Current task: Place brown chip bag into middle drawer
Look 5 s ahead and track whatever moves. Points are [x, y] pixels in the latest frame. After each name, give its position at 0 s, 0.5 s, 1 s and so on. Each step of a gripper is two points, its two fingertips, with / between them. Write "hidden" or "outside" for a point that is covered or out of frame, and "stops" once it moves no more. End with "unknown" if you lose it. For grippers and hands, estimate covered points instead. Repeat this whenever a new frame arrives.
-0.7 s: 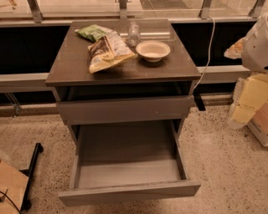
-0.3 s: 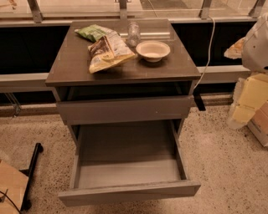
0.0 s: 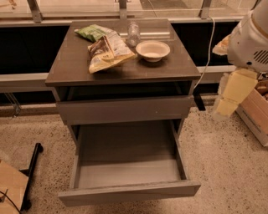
brown chip bag: [109, 53] [109, 53] [109, 53] [109, 53] [109, 53] [109, 53] [109, 53] [109, 52] [112, 53] [119, 55] [125, 64]
white paper bowl: [153, 51] [153, 51] [153, 51] [153, 51] [153, 51] [153, 51] [153, 51] [153, 51] [153, 51] [157, 52] [168, 55]
robot gripper: [218, 118]/[214, 51] [192, 100]/[196, 42] [183, 93]/[189, 39] [173, 89]/[181, 40] [148, 79]/[160, 44] [131, 71]/[143, 44] [116, 64]/[127, 43] [105, 59]/[114, 43] [109, 57]/[113, 47] [116, 55]/[119, 49] [122, 63]/[125, 56]

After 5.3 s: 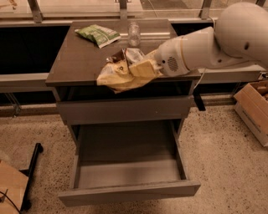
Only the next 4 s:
brown chip bag: [128, 71] [116, 96] [110, 123] [115, 135] [121, 141] [127, 145] [135, 151] [144, 159] [144, 161]
robot gripper: [125, 70]/[128, 63] [114, 95]/[117, 87] [108, 122]/[112, 114] [112, 133]/[116, 126] [117, 139]/[121, 133] [123, 144]/[126, 137] [131, 150]/[134, 144] [141, 157]/[143, 151] [142, 161]/[147, 152]

